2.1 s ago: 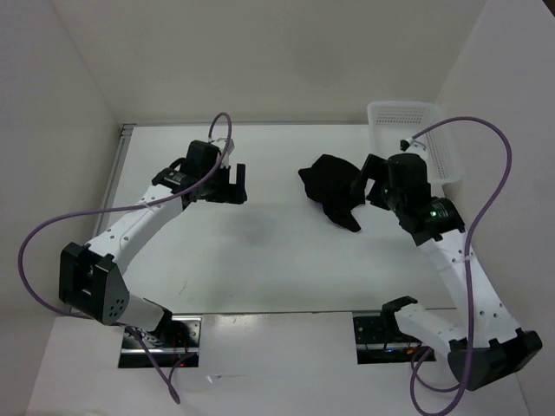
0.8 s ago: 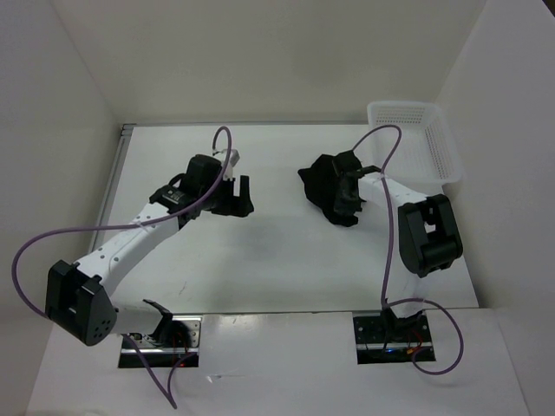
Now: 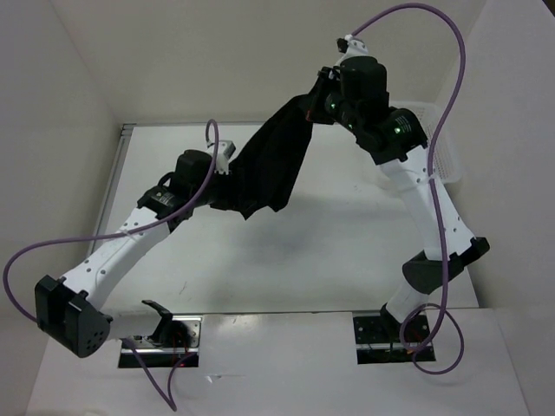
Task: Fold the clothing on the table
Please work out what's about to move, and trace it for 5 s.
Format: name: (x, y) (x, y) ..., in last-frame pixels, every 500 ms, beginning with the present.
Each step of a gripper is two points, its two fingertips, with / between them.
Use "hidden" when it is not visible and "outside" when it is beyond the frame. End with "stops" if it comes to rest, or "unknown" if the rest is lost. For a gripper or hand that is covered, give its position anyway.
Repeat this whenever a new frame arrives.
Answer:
black cloth: (270, 163) (293, 193) (299, 198) (305, 203) (305, 204) (304, 203) (292, 211) (274, 224) (274, 224) (273, 221) (274, 211)
robot's left gripper: (232, 196)/(255, 200) (229, 202)/(253, 208) (269, 222)/(278, 224) (279, 243)/(297, 238) (295, 246)/(304, 241) (308, 235)/(308, 235) (273, 230)/(273, 230) (249, 251)/(249, 251) (249, 252)/(249, 252) (249, 251)/(249, 251) (244, 200)/(244, 200)
robot's right gripper: (302, 103)/(302, 103) (338, 191)/(353, 195) (341, 167)/(358, 172) (348, 160)/(365, 165) (354, 158)/(372, 164) (355, 162)/(373, 168) (347, 185)/(365, 190) (330, 220)/(341, 222) (319, 237)/(331, 239) (318, 242)/(318, 242) (321, 169)/(321, 169)

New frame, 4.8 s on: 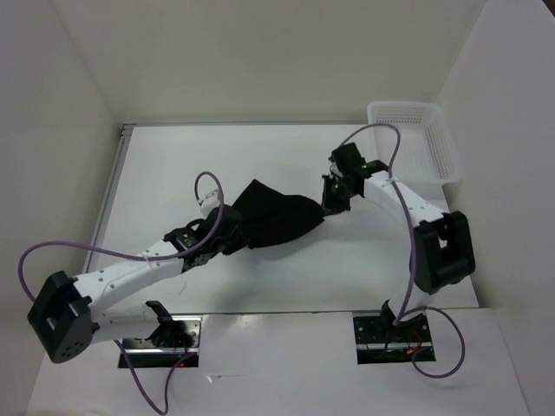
black cloth: (271, 217) (277, 204) (336, 210) (335, 220) (327, 231) (328, 230) (331, 226) (333, 222) (329, 218) (325, 215) (323, 213)
robot's left gripper: (248, 238)/(248, 238) (231, 197)/(231, 196) (222, 206)/(231, 202) (227, 244)/(233, 237) (242, 209)/(255, 200) (284, 230)/(299, 224) (304, 232)/(320, 228) (302, 230)/(320, 225) (294, 230)/(311, 223) (278, 224)/(297, 217) (277, 209)/(277, 209)
robot's right gripper: (319, 215)/(319, 215) (323, 163)/(323, 163) (334, 176)/(334, 176) (328, 184)/(328, 184) (338, 195)/(338, 195) (357, 190)/(357, 190) (358, 182)/(358, 182) (348, 178)/(348, 178) (349, 175)/(349, 175) stops

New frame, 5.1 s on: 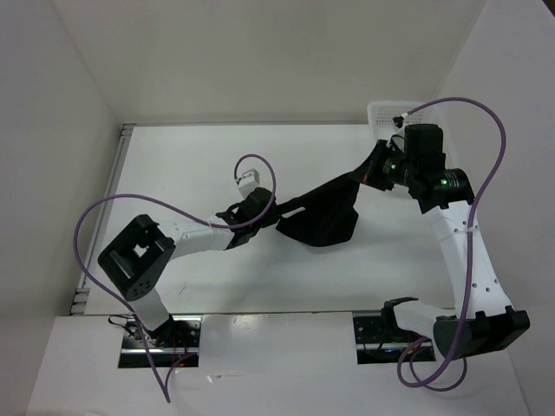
black cloth: (323, 213) (302, 199) (293, 210) (292, 185) (291, 164) (289, 185) (294, 213) (301, 205) (307, 199) (309, 195) (311, 189)
robot's left gripper: (277, 209)/(277, 209) (247, 167)/(247, 167) (236, 183)/(236, 183) (237, 164)/(237, 164) (227, 90)/(227, 90) (240, 217)/(240, 217) (244, 233)/(244, 233) (251, 204)/(251, 204) (264, 179)/(264, 179) (273, 160)/(273, 160) (279, 161)/(279, 161)
robot's right gripper: (351, 175)/(351, 175) (355, 176)/(355, 176) (353, 189)/(353, 189) (331, 158)/(331, 158) (334, 90)/(334, 90) (324, 213)/(324, 213) (321, 262)/(321, 262) (324, 243)/(324, 243) (346, 220)/(346, 220) (346, 201)/(346, 201) (349, 187)/(349, 187)

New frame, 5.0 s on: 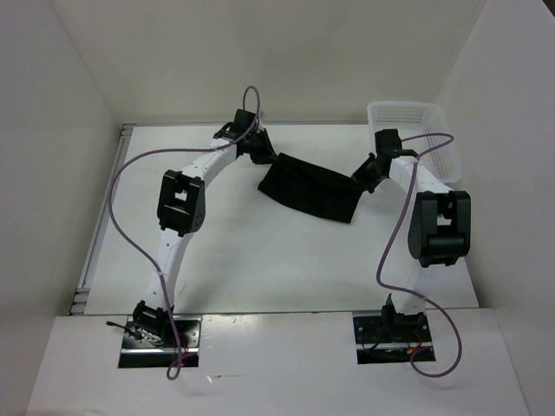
black cloth: (311, 189) (314, 188) (314, 188) (311, 188) (309, 187) (306, 187) (291, 191) (276, 194) (269, 195) stops
robot's left gripper: (279, 161)/(279, 161) (275, 144)/(292, 137) (273, 168)/(287, 162) (283, 182)/(288, 180) (279, 190)/(282, 188) (271, 191)/(271, 191) (254, 196)/(254, 196) (237, 205)/(237, 205) (228, 206)/(228, 206) (227, 190)/(227, 190) (233, 184)/(233, 184)
robot's right gripper: (349, 187)/(349, 187) (359, 167)/(366, 175) (355, 192)/(366, 200) (352, 207)/(362, 214) (335, 205)/(344, 211) (338, 203)/(350, 210) (331, 207)/(345, 214) (310, 221)/(324, 226) (305, 209)/(319, 214) (308, 201)/(321, 207) (302, 198)/(315, 203)

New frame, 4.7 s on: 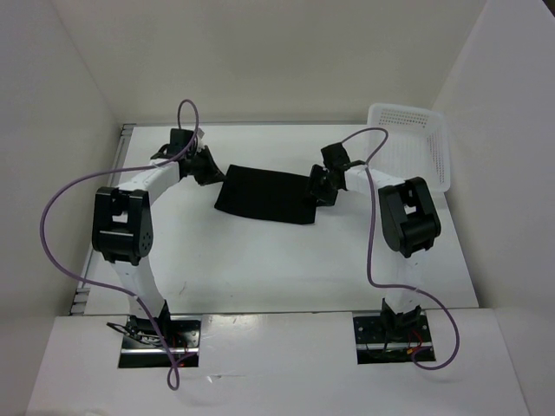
black cloth: (268, 195) (268, 195) (267, 195) (267, 195) (273, 199) (285, 204) (281, 201) (275, 204) (269, 205) stops
robot's left gripper: (227, 179)/(227, 179) (234, 188)/(234, 188) (225, 196)/(225, 196) (225, 196)/(225, 196) (232, 197)/(232, 197) (250, 207)/(250, 207) (250, 211)/(250, 211) stops
robot's right gripper: (303, 199)/(316, 204) (303, 197)/(316, 203) (305, 197)/(318, 203) (306, 203)/(306, 203) (317, 210)/(317, 210) (333, 214)/(333, 214) (310, 177)/(310, 177) (298, 190)/(298, 190) (274, 192)/(274, 192) (262, 191)/(262, 191) (246, 197)/(254, 200)

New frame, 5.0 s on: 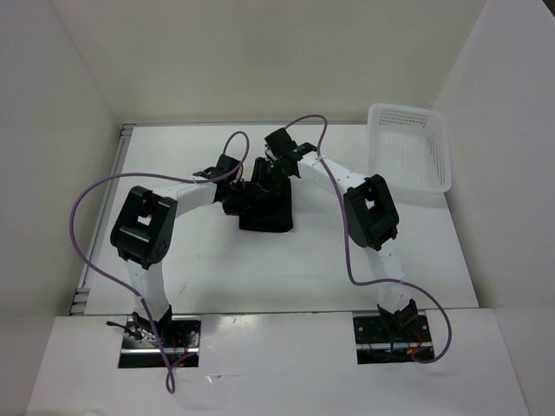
black cloth: (265, 205) (265, 206) (265, 206) (265, 206) (264, 206) (260, 204) (256, 204) (251, 204) (247, 204) stops
robot's left gripper: (248, 214)/(248, 214) (237, 203)/(237, 203) (244, 199)/(244, 199) (246, 225)/(257, 221) (255, 222)/(255, 222) (250, 205)/(250, 205) (241, 207)/(241, 207) (229, 213)/(229, 213) (228, 219)/(228, 219) (211, 214)/(212, 213) (210, 191)/(214, 189)
robot's right gripper: (246, 197)/(254, 200) (252, 176)/(260, 180) (281, 201)/(291, 204) (291, 205)/(301, 207) (292, 203)/(302, 205) (293, 199)/(303, 201) (281, 198)/(290, 200) (273, 204)/(274, 204) (263, 209)/(264, 209) (263, 215)/(263, 216) (267, 215)/(267, 215)

